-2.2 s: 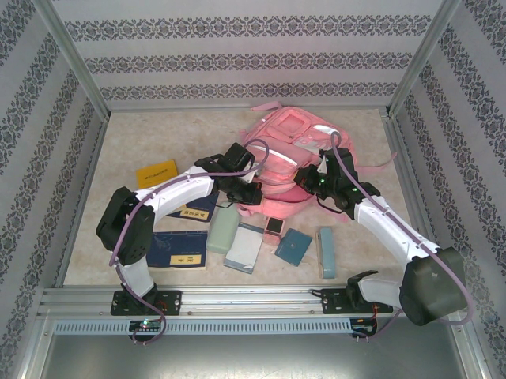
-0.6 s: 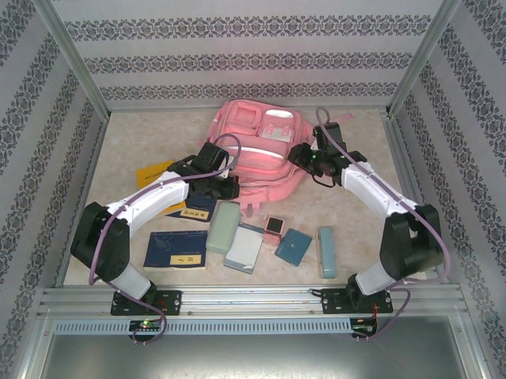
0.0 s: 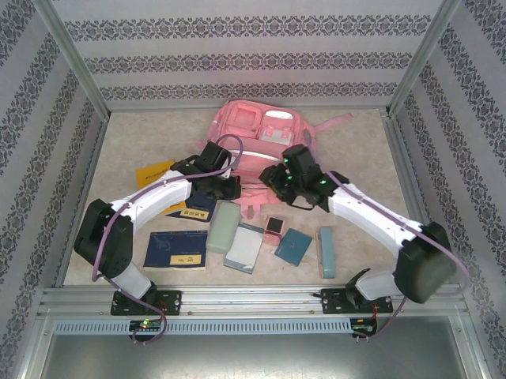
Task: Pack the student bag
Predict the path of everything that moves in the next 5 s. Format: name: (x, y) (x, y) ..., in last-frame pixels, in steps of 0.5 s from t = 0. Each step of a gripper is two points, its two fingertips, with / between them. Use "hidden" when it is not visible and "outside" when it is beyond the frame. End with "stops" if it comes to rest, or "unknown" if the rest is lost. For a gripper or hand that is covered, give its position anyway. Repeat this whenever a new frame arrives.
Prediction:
pink backpack: (261, 152) (261, 151) (264, 150) (267, 150) (269, 150) (271, 150) (272, 151) stops
robot's left gripper: (239, 194)/(239, 194) (241, 194)/(241, 194) (243, 196)/(243, 196) (241, 190)/(241, 190) (231, 183)/(232, 183) (226, 175)/(226, 175) (228, 171)/(228, 171) (233, 177)/(233, 177) (243, 181)/(243, 181) stops
robot's right gripper: (263, 178)/(271, 187) (253, 183)/(258, 193) (256, 188)/(257, 188) (277, 183)/(278, 184) (289, 179)/(289, 180) (291, 181)/(291, 181) (296, 181)/(296, 182) (283, 176)/(291, 187) (270, 180)/(276, 194) (271, 184)/(276, 197) (271, 188)/(273, 195)

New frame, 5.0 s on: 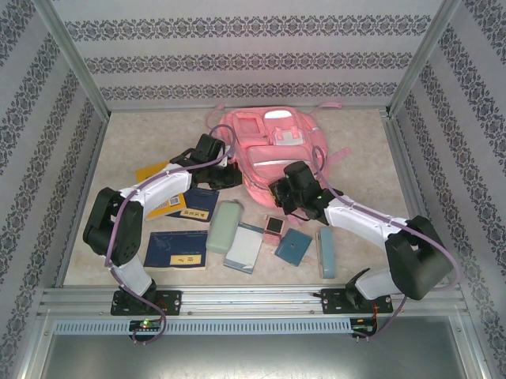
pink backpack: (273, 155) (276, 153) (276, 153) (277, 154) (277, 154) (275, 154) (266, 155) stops
robot's left gripper: (242, 181)/(242, 181) (239, 177)/(239, 177) (237, 173)/(237, 173) (233, 172)/(234, 172) (221, 164)/(225, 162) (205, 154)/(212, 152) (198, 176)/(206, 174) (197, 184)/(207, 183) (209, 185)/(221, 187) (209, 189)/(221, 191) (206, 187)/(218, 189)
robot's right gripper: (271, 189)/(273, 193) (279, 184)/(279, 185) (282, 184)/(282, 184) (282, 183)/(282, 183) (284, 183)/(285, 183) (278, 185)/(278, 185) (263, 182)/(264, 182) (264, 186)/(270, 186) (272, 194)/(287, 191) (277, 217)/(300, 220) (268, 218)/(292, 228)

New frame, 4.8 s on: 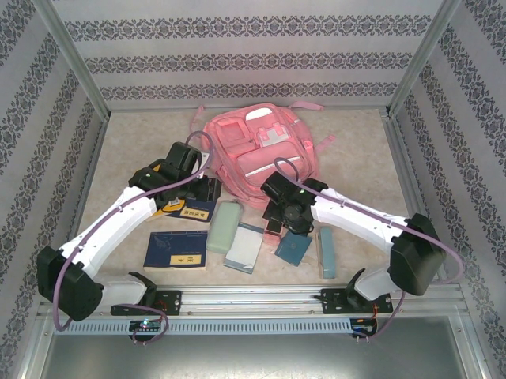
pink backpack: (262, 156) (262, 156) (262, 156) (262, 156) (262, 156) (262, 157) (262, 157) (262, 161) (259, 167) stops
small pink box with black top: (274, 230) (274, 230) (274, 231) (286, 221) (298, 213) (309, 205) (306, 202) (304, 192) (301, 178) (300, 167) (299, 167)
robot's left gripper: (206, 187)/(218, 190) (206, 187)/(218, 189) (206, 187)/(218, 190) (206, 188)/(219, 191) (246, 163)/(259, 166) (273, 160)/(284, 164) (279, 169)/(280, 169) (269, 135)/(269, 135) (267, 147)/(274, 149) (259, 153)/(271, 158) (274, 162)/(286, 170)
robot's right gripper: (273, 217)/(297, 228) (265, 216)/(287, 226) (269, 225)/(283, 232) (278, 218)/(293, 224) (301, 211)/(316, 217) (310, 207)/(323, 215) (306, 205)/(320, 212) (306, 194)/(318, 202) (297, 167)/(304, 179) (294, 159)/(298, 170) (292, 159)/(296, 170)

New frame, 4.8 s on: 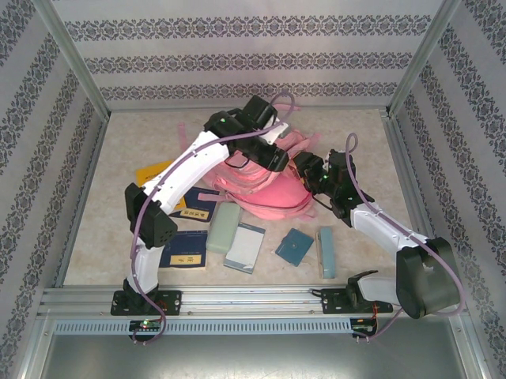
small pink box with black top: (300, 167) (297, 167) (289, 174) (276, 171) hidden hidden (277, 176) (305, 206) (311, 208) hidden hidden
robot's left gripper: (271, 158)/(283, 165) (279, 160)/(281, 161) (272, 149)/(273, 149) (266, 138)/(266, 138) (269, 140)/(269, 140) (269, 140)/(269, 140) (272, 150)/(272, 151) (278, 156)/(278, 156) (276, 155)/(276, 156) (271, 136)/(271, 136) (273, 129)/(273, 130)
robot's right gripper: (293, 158)/(298, 170) (292, 159)/(296, 170) (291, 169)/(297, 179) (279, 166)/(283, 176) (247, 148)/(251, 159) (245, 151)/(251, 161) (267, 170)/(278, 175) (303, 203)/(319, 205) (312, 216)/(327, 220) (280, 171)/(287, 181) (252, 138)/(263, 156)

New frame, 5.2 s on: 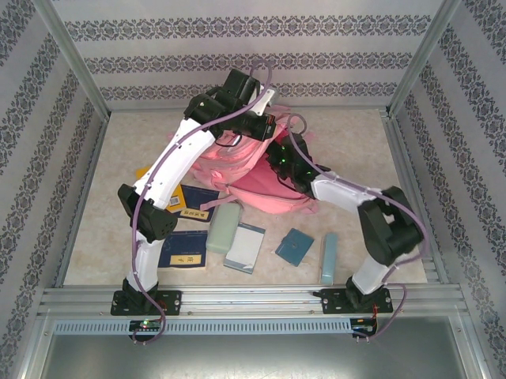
light blue pencil case: (328, 258) (328, 258) (328, 258) (328, 258) (327, 255) (319, 244) (289, 202) (271, 177) hidden hidden hidden
robot's left gripper: (272, 130)/(272, 130) (272, 149)/(272, 149) (270, 155)/(270, 155) (269, 157)/(270, 157) (270, 158)/(270, 158) (270, 152)/(270, 152) (264, 145)/(265, 145) (263, 140)/(263, 140) (265, 136)/(265, 136) stops
robot's right gripper: (256, 145)/(273, 161) (291, 182)/(311, 193) (315, 224)/(344, 233) (316, 235)/(344, 245) (320, 247)/(334, 252) (324, 235)/(331, 240) (297, 197)/(303, 201) (267, 157)/(270, 163) (242, 150)/(243, 156) (240, 146)/(245, 159) (245, 148)/(251, 161)

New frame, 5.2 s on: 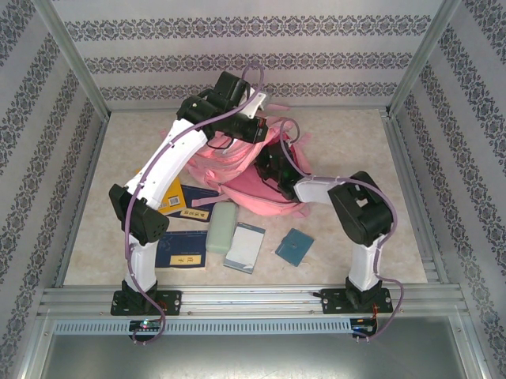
teal wallet: (294, 246) (294, 246) (294, 246) (294, 246) (294, 246) (294, 247) (297, 243) (301, 216) (284, 187) (263, 169) (251, 160)
robot's left gripper: (265, 135)/(265, 135) (262, 146)/(262, 146) (266, 170)/(266, 170) (268, 168)/(268, 168) (268, 166)/(268, 166) (268, 166)/(268, 166) (268, 166)/(268, 166) (267, 165)/(267, 165) (256, 144)/(256, 144) (251, 138)/(251, 138) (251, 136)/(251, 136)
robot's right gripper: (249, 146)/(255, 159) (280, 158)/(292, 166) (299, 224)/(317, 233) (292, 244)/(317, 261) (285, 237)/(308, 254) (286, 240)/(304, 254) (290, 234)/(306, 247) (297, 205)/(312, 218) (282, 175)/(292, 188) (262, 158)/(267, 172) (246, 137)/(250, 155)

